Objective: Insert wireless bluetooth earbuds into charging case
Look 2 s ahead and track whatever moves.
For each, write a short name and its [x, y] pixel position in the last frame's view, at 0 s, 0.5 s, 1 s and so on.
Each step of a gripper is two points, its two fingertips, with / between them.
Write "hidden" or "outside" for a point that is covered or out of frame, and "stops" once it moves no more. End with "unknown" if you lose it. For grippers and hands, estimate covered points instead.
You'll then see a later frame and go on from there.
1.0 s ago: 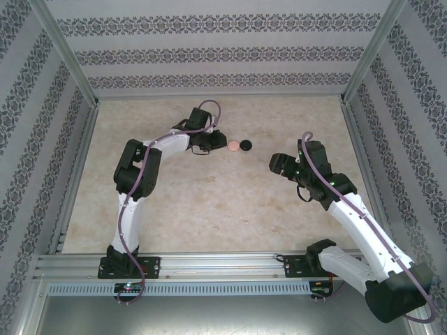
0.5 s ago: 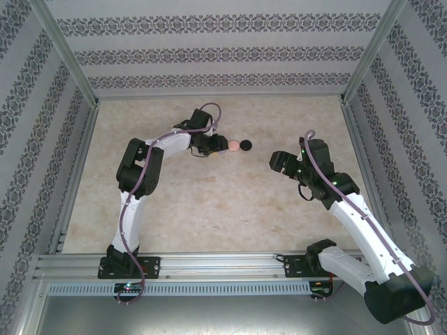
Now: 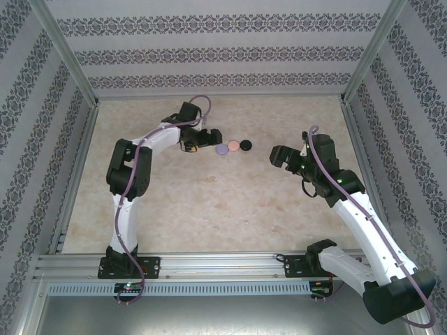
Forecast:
robot's left gripper: [201, 145]/[220, 141] [170, 127]/[193, 125] [143, 142]/[169, 143] [132, 156]/[157, 156] [133, 153]/[157, 154]
robot's right gripper: [275, 152]/[299, 158] [295, 148]/[322, 156] [308, 155]/[334, 163] [297, 152]/[322, 156] [293, 151]/[317, 153]

